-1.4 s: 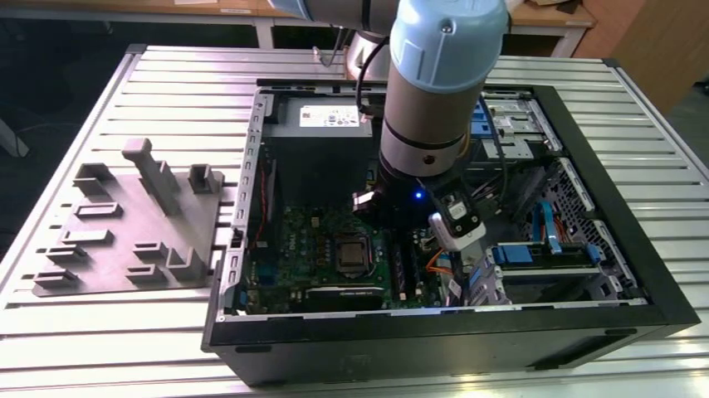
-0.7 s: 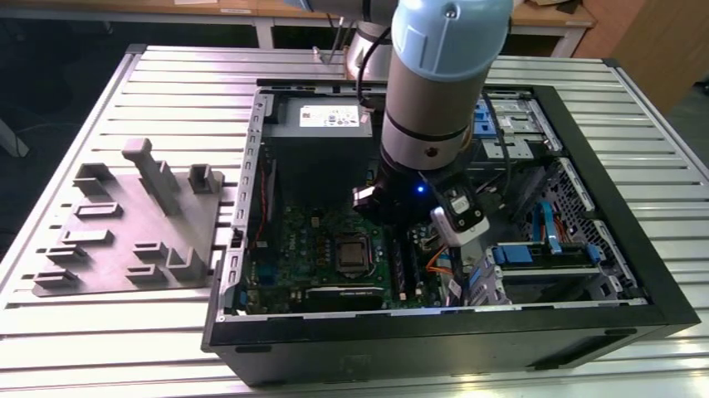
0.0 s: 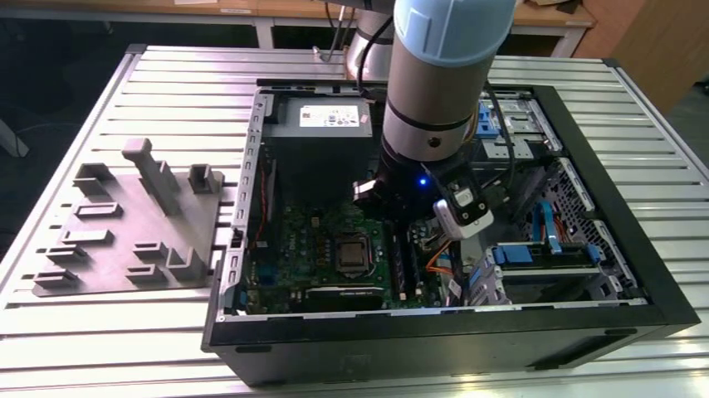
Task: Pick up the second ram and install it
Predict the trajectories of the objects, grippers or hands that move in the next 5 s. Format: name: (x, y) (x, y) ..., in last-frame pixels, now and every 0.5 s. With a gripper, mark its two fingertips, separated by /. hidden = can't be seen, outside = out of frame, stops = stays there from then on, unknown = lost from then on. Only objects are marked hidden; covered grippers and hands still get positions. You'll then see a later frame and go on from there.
gripper: (402, 229)/(396, 229) (402, 229)/(396, 229) (399, 229)/(399, 229) (399, 229)/(399, 229) (399, 228)/(399, 228) (399, 228)/(399, 228) (399, 227)/(399, 227) (398, 222)/(398, 222) (397, 217)/(397, 217) (397, 213)/(397, 213) (396, 210)/(396, 210)

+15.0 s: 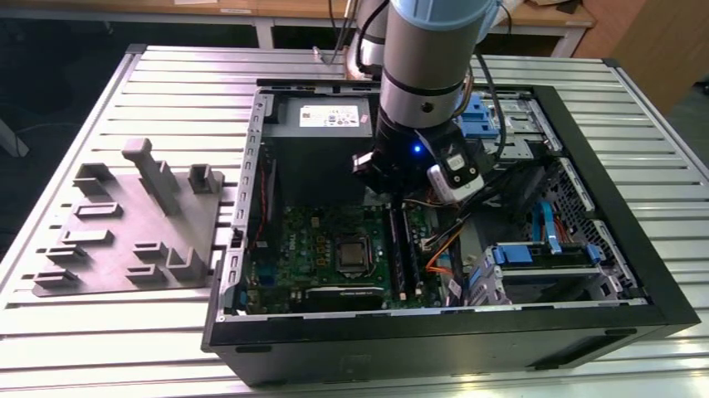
gripper: (396, 203)/(396, 203) (396, 204)/(396, 204) (397, 211)/(397, 211) (399, 222)/(399, 222) (400, 233)/(400, 233) (402, 243)/(402, 243) (403, 250)/(403, 250) (403, 253)/(403, 253) stops

